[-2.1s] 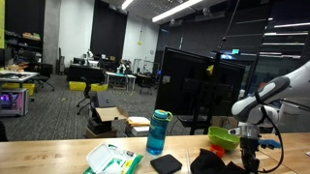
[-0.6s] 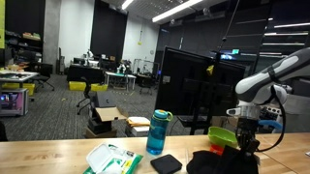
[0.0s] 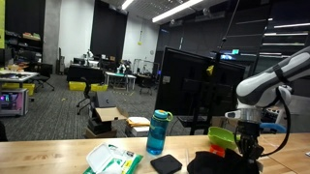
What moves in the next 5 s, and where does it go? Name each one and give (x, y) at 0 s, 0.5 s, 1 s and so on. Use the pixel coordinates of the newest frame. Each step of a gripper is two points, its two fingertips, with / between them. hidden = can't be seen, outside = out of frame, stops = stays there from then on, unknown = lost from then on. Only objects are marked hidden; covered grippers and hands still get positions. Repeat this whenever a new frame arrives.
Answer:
black cloth: (223, 166) (222, 168) (222, 170) (222, 171) (223, 172) (221, 172) (218, 172) (217, 172) (217, 172) (215, 172) (213, 172)
gripper: (248, 167)/(249, 168) outside outside outside outside outside outside outside outside outside outside

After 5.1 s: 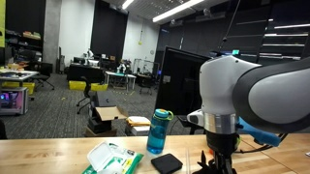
gripper: outside outside outside (216, 147)/(224, 166) (237, 124)/(246, 135) (249, 132)/(261, 138) (248, 150)/(258, 152) (243, 158)/(254, 160) (244, 163)/(263, 168) (235, 159)/(257, 165) (229, 155)/(252, 162)

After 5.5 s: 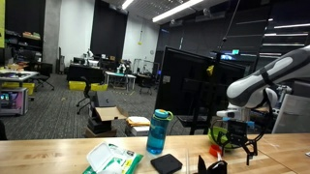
black cloth: (212, 172) (212, 172) (212, 172) (212, 172) (211, 172) (210, 172) (208, 171) (204, 170) (202, 168) stops
gripper: (224, 157)/(247, 165) (222, 155)/(244, 164) (218, 160)/(241, 170) (216, 162)/(237, 172) (219, 165)/(228, 170) (220, 165)/(221, 165) (215, 162)/(216, 162) (210, 157)/(211, 158) (208, 154)/(209, 154) (207, 155)/(208, 156) (216, 155)/(217, 156)

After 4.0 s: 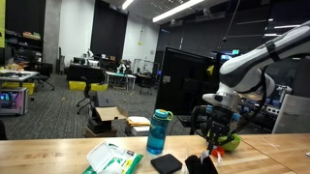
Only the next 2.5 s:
gripper: (208, 154)/(209, 154) (207, 155)/(208, 156) (216, 155)/(217, 156) (226, 165)/(227, 165) outside outside

